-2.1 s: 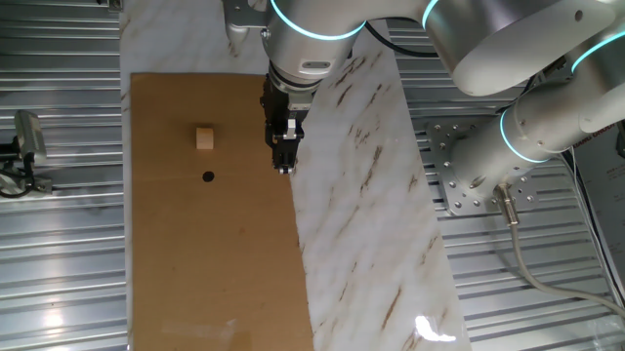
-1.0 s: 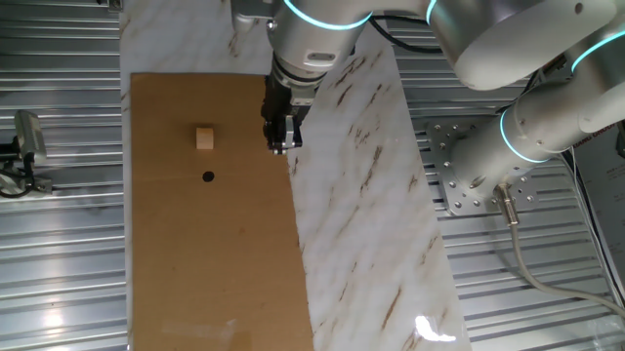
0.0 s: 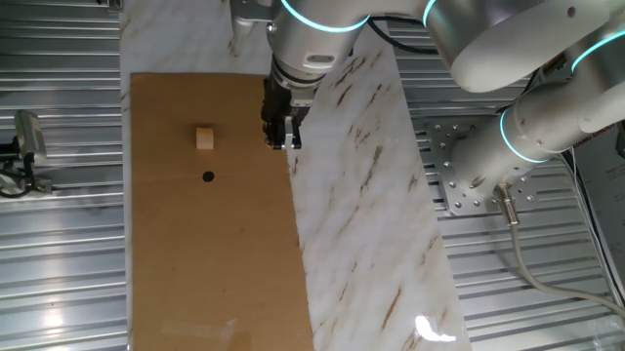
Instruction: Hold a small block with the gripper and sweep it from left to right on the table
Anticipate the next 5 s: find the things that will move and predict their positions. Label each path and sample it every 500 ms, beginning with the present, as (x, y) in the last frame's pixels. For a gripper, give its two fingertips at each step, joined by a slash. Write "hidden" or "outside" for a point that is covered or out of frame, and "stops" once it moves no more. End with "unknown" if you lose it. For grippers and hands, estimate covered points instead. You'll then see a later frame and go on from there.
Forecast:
gripper: (270, 142)/(270, 142) (266, 145)/(266, 145) (264, 147)/(264, 147) (263, 145)/(263, 145) (265, 146)/(265, 146) (270, 142)/(270, 142) (277, 133)/(277, 133) (269, 131)/(269, 131) (263, 127)/(263, 127) (248, 121)/(248, 121) (250, 121)/(250, 121)

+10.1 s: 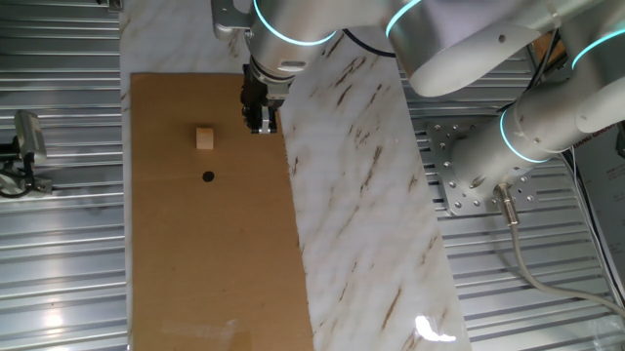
gripper: (250, 122)/(250, 122) (251, 122)/(251, 122) (250, 122)/(250, 122) (246, 121)/(246, 121) (235, 119)/(235, 119) (221, 120)/(221, 120) (209, 122)/(209, 122) (199, 126)/(199, 126) (199, 126)/(199, 126) (202, 132)/(200, 123) (203, 134)/(200, 121)

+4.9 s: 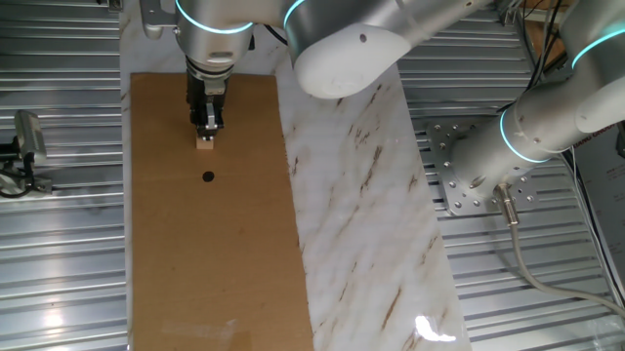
small wooden block: (205, 138) (205, 138) (205, 138) (205, 138) (205, 138) (205, 138) (204, 139) (204, 141) (205, 148) (206, 157) (207, 165)
gripper: (203, 134)/(200, 121) (204, 139)/(199, 118) (206, 148)/(198, 113) (206, 146)/(199, 116) (205, 148)/(200, 121) (204, 146)/(200, 125) (203, 143)/(201, 131) (202, 144)/(201, 132) (202, 152)/(201, 139) (205, 160)/(205, 147) (204, 167)/(205, 155)

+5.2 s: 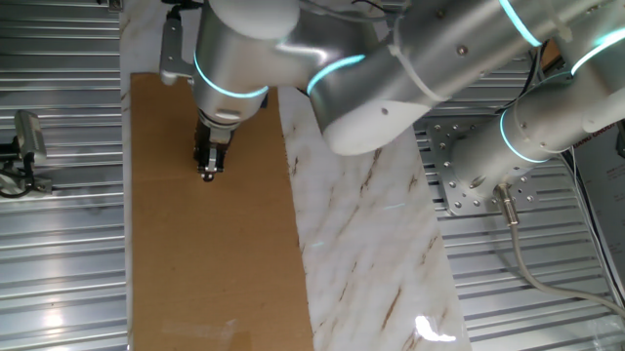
gripper: (204, 169)/(204, 156) (199, 174)/(201, 162) (202, 177)/(203, 164) (203, 176)/(205, 164) (203, 177)/(204, 164) (202, 180)/(203, 164) (202, 185)/(204, 158) (202, 181)/(204, 153) (205, 178)/(207, 149) (207, 175)/(207, 150) (210, 168)/(210, 159)

